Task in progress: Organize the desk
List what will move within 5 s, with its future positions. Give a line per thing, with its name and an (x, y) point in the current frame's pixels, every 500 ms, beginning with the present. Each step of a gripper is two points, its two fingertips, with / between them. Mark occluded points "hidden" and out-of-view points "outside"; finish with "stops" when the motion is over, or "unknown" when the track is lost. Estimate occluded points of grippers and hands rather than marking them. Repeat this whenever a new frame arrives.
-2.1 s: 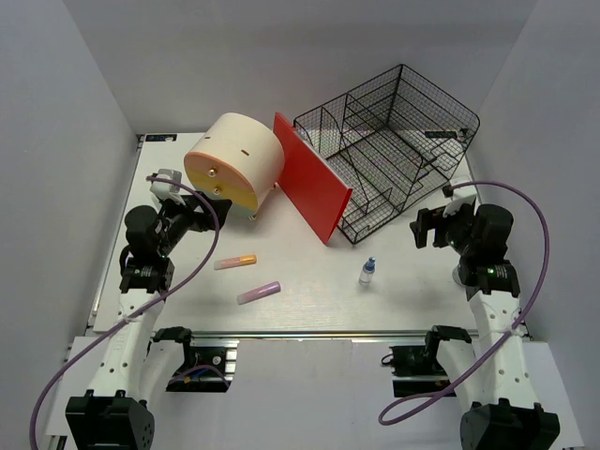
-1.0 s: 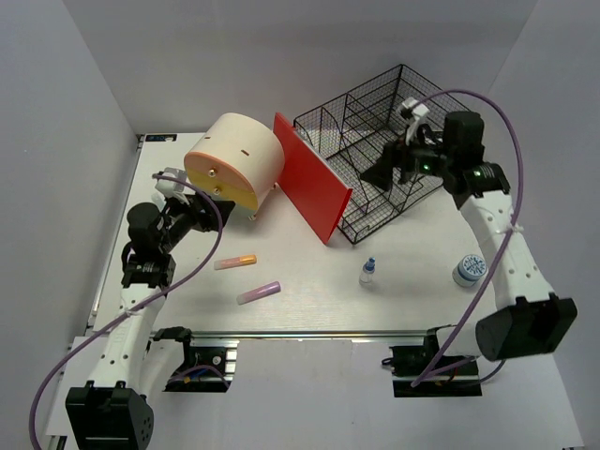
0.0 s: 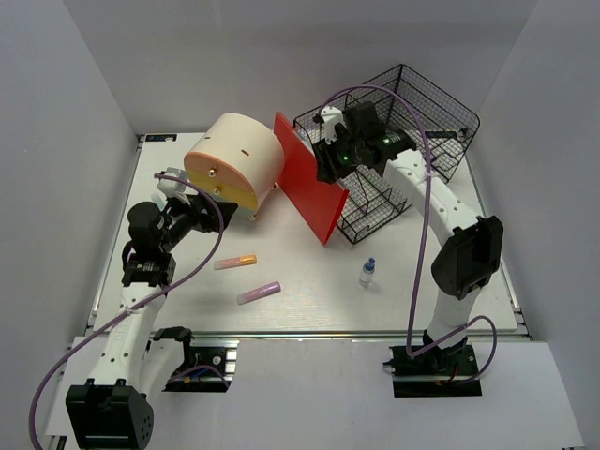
red folder: (309, 179) (309, 178) (309, 175) (312, 158) (321, 113) (330, 114) (334, 124) (340, 123) (340, 129) (338, 134) (336, 140)
robot's left gripper: (213, 197)/(236, 203) (212, 197)/(236, 203) (212, 197)/(236, 203) (213, 195)/(237, 202) (234, 185)/(248, 189) (272, 166)/(279, 172) (283, 156)/(292, 163) (280, 158)/(288, 164) (287, 159)/(290, 166) (289, 154)/(289, 160) (293, 157)/(292, 159)
robot's right gripper: (318, 179)/(329, 171) (320, 178)/(326, 173) (324, 174)/(327, 171) (326, 157)/(329, 155) (352, 126)/(356, 124) (375, 129)/(378, 127) (381, 144)/(383, 143) (390, 142)/(391, 141) (393, 147)/(394, 146) (393, 149)/(393, 148) (390, 152)/(390, 151)

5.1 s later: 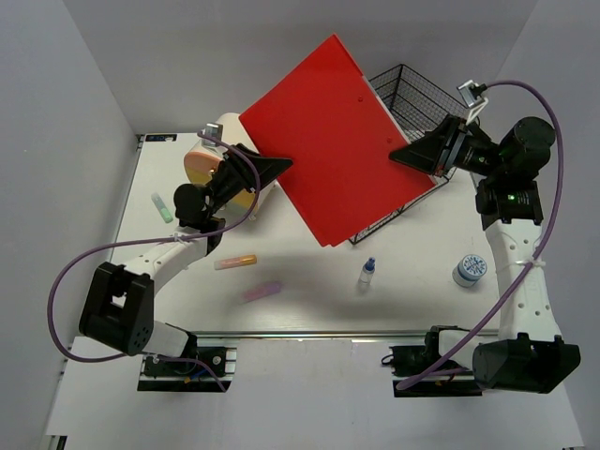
red folder: (336, 142) (333, 150) (332, 169) (334, 185) (338, 190) (341, 187) (343, 178) (346, 163) (347, 146) (348, 129) (342, 130)
robot's left gripper: (293, 157)/(292, 159) (296, 157)/(296, 157) (305, 178)/(305, 178) (309, 182)/(309, 182) (310, 184)/(310, 184) (310, 184)/(310, 184) (307, 170)/(310, 182) (263, 150)/(283, 162) (243, 188)/(268, 197) (237, 203)/(262, 213) (237, 207)/(261, 216)
robot's right gripper: (389, 153)/(389, 152) (383, 156)/(384, 155) (380, 164)/(387, 150) (372, 180)/(374, 165) (363, 193)/(364, 183) (362, 189)/(363, 185) (364, 182)/(365, 179) (384, 147)/(387, 143) (383, 128)/(387, 126) (366, 125)/(369, 123) (351, 132)/(353, 130)

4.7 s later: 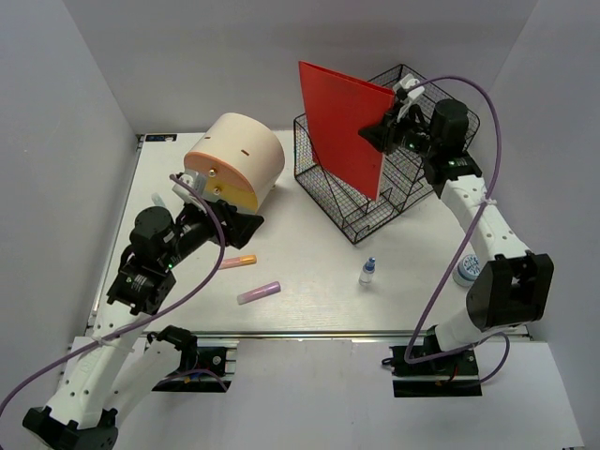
red folder: (345, 128) (340, 131) (342, 133) (343, 138) (341, 148) (341, 156) stops
robot's left gripper: (237, 206)/(262, 216) (238, 207)/(262, 215) (239, 206)/(263, 214) (240, 207)/(264, 216) (241, 210)/(265, 218) (240, 210)/(264, 218) (228, 205)/(255, 208) (216, 204)/(240, 201) (211, 196)/(223, 193) (188, 189)/(201, 181) (202, 182)/(210, 173)
robot's right gripper: (359, 130)/(361, 128) (351, 134)/(353, 131) (355, 140)/(357, 138) (353, 147)/(354, 144) (353, 153)/(354, 150) (351, 175)/(358, 157) (362, 152)/(377, 127) (383, 161)/(393, 148) (363, 233)/(368, 221) (364, 243)/(367, 228) (364, 244)/(367, 229)

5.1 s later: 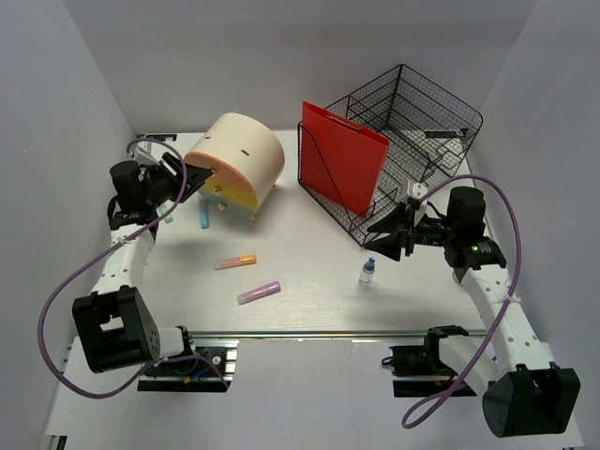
orange organizer drawer: (221, 170) (221, 170) (221, 170) (221, 170) (221, 170) (221, 170) (217, 174) (214, 177) stops
robot's left gripper: (203, 180)/(211, 171) (208, 180)/(213, 171) (209, 177)/(214, 170) (211, 177)/(215, 170) (211, 175)/(214, 168) (212, 173)/(214, 169) (207, 177)/(208, 173) (199, 184)/(202, 180) (192, 190)/(198, 180) (188, 200)/(198, 184) (196, 196)/(198, 195)
robot's right gripper: (364, 244)/(367, 229) (363, 244)/(366, 229) (363, 244)/(366, 229) (363, 244)/(366, 229) (363, 245)/(366, 230) (363, 245)/(366, 230) (364, 245)/(366, 231) (364, 246)/(366, 231) (364, 246)/(367, 231) (363, 247)/(367, 230) (380, 229)/(380, 229)

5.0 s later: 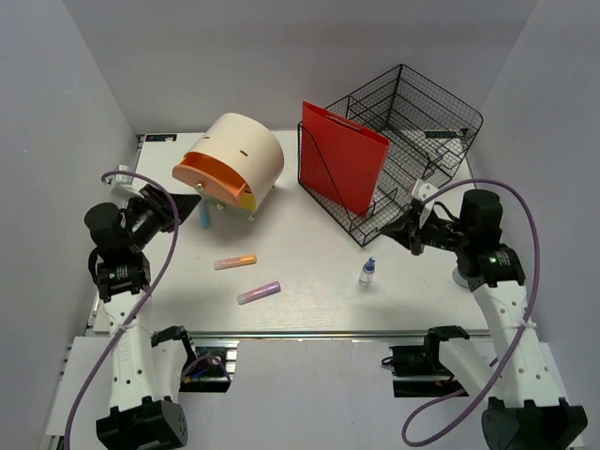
blue and white jar: (470, 270) (470, 270) (470, 270) (470, 270) (470, 270) (470, 270) (469, 268) (465, 255) (426, 185) (312, 161) (243, 154)
robot's left gripper: (196, 196)/(198, 195) (206, 208)/(220, 204) (209, 207)/(224, 204) (209, 209)/(225, 206) (210, 211)/(226, 206) (209, 215)/(226, 208) (208, 215)/(225, 207) (208, 214)/(225, 207) (205, 209)/(223, 202) (191, 207)/(213, 197) (178, 210)/(200, 195)
robot's right gripper: (380, 229)/(380, 229) (446, 235)/(446, 235) (457, 257)/(475, 250) (463, 254)/(496, 248) (459, 261)/(490, 260) (459, 265)/(489, 264) (459, 270)/(483, 268) (457, 255)/(480, 249) (421, 195)/(436, 175) (308, 173)/(313, 151) (241, 160)/(247, 140)

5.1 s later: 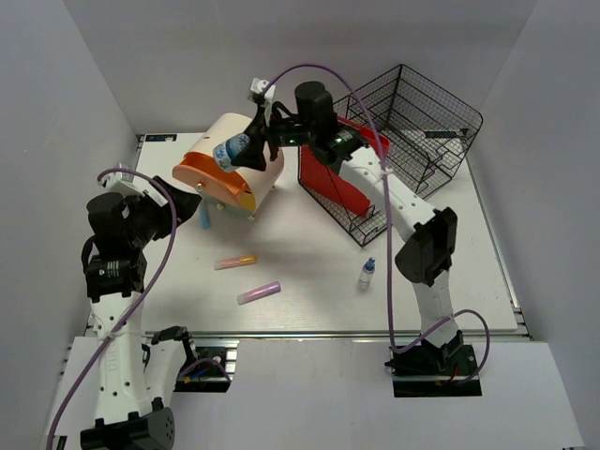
blue and white jar: (232, 153) (206, 147) (197, 149) (197, 158) (197, 162) (199, 166) (204, 173) stops
robot's left gripper: (176, 211)/(198, 196) (168, 216)/(191, 199) (170, 222)/(192, 204) (169, 222)/(191, 205) (169, 222)/(191, 205) (169, 222)/(191, 205) (169, 222)/(191, 205) (170, 222)/(191, 204) (187, 215)/(187, 214) (193, 208)/(193, 208) (193, 196)/(193, 196)
robot's right gripper: (231, 161)/(237, 142) (199, 160)/(208, 139) (192, 163)/(203, 141) (193, 169)/(204, 148) (194, 171)/(205, 150) (195, 173)/(207, 150) (197, 166)/(210, 142) (208, 148)/(208, 148) (230, 176)/(230, 176) (288, 155)/(288, 155) (299, 173)/(299, 173)

